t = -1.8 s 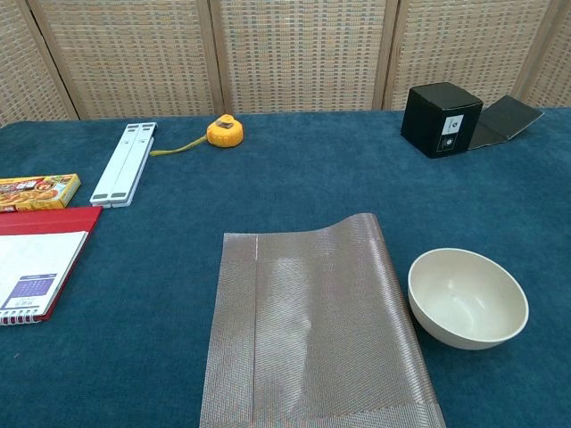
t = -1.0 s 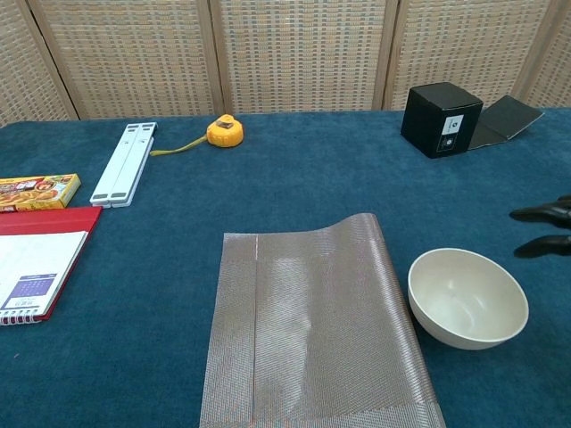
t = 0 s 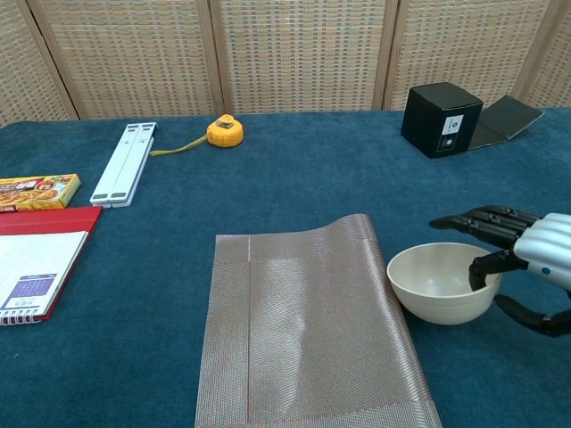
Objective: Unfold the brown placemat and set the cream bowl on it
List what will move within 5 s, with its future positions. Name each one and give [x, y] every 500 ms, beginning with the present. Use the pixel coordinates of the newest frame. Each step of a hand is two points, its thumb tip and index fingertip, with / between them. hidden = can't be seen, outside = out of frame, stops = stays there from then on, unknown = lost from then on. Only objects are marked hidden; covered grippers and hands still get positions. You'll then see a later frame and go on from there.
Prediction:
cream bowl: [444, 283] [474, 188] [501, 142] [517, 154] [529, 174] [535, 182] hidden [536, 183] stops
brown woven placemat: [309, 330] [309, 330] [309, 330] [309, 330] [309, 330] [309, 330] [309, 330] [309, 330] [309, 330] [309, 330] [327, 330]
right robot hand: [497, 299]/[476, 287] [513, 158]/[496, 162] [532, 106]/[518, 112] [545, 128]/[531, 125] [556, 162]/[519, 106] [519, 202]/[445, 128] [417, 267]/[329, 230] [326, 331]/[246, 323] [266, 354]/[194, 352] [259, 361]/[196, 362] [257, 359]/[222, 359]

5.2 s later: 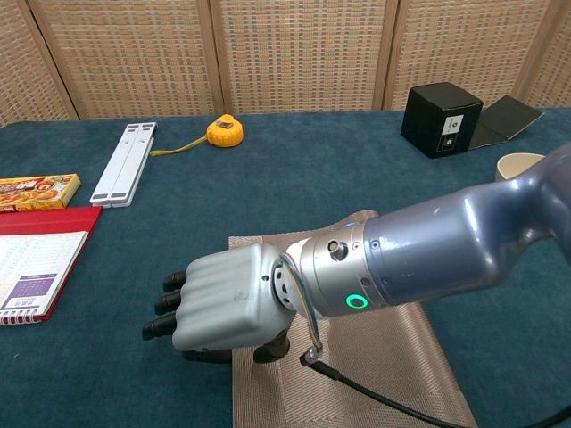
brown woven placemat: [335, 330] [344, 329] [345, 329] [345, 329] [348, 327] [348, 325] [349, 319] [354, 315] [404, 301] [433, 308] [443, 314]
right robot hand: [256, 358]/[233, 358] [247, 351]/[247, 353] [251, 348]/[253, 353] [254, 346]/[256, 352] [260, 344]/[262, 348] [259, 329]/[260, 333] [267, 302]/[267, 306] [346, 238]/[349, 244] [470, 203]/[474, 211] [569, 210]/[569, 218] [569, 259]/[546, 211]

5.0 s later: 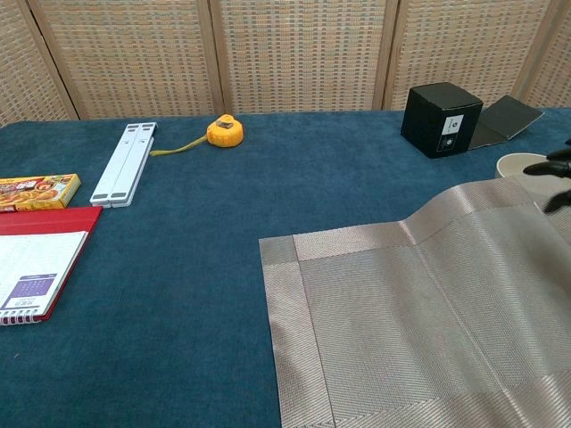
brown woven placemat: [443, 314] [443, 315] [443, 315] [443, 315] [443, 315] [443, 315] [451, 314] [451, 314] [459, 313] [465, 312] [467, 312]
left robot hand: outside outside [32, 224]/[110, 97] [186, 280]/[286, 200] [237, 326]/[343, 269] [265, 345]/[372, 293] [279, 350]/[385, 309] [281, 349]/[380, 309] [296, 336]/[369, 311] [304, 324]/[347, 314] [315, 312]/[323, 318]

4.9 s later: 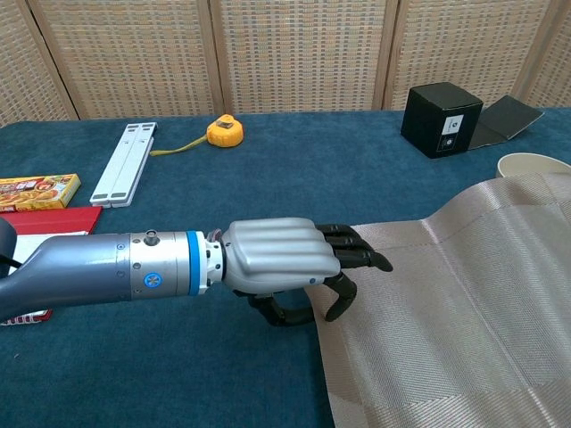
brown woven placemat: [471, 311] [451, 314] [411, 321] [370, 325] [341, 325] [316, 325] [303, 326] stops
left robot hand: [319, 313]/[328, 319] [296, 307]/[302, 313] [249, 306]/[253, 313] [201, 308]/[206, 316] [167, 309]/[173, 317] [139, 313]/[145, 321] [109, 339]/[154, 320] [84, 221]/[148, 135] outside outside outside
right robot hand: outside outside outside outside outside outside outside outside outside [569, 210]/[555, 154] [569, 214]/[539, 177]

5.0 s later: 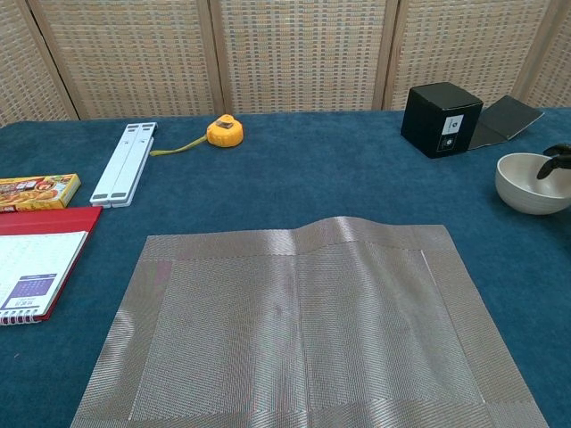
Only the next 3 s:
cream bowl: [536, 183] [527, 178] [470, 158] [338, 229] [274, 283] [303, 313] [312, 315]
right robot hand: [569, 214]/[539, 177] [550, 193]/[540, 173] [513, 160]/[499, 144] [393, 226]/[371, 218] [324, 276]/[301, 268] [370, 328]/[307, 286] [472, 285]/[374, 200]

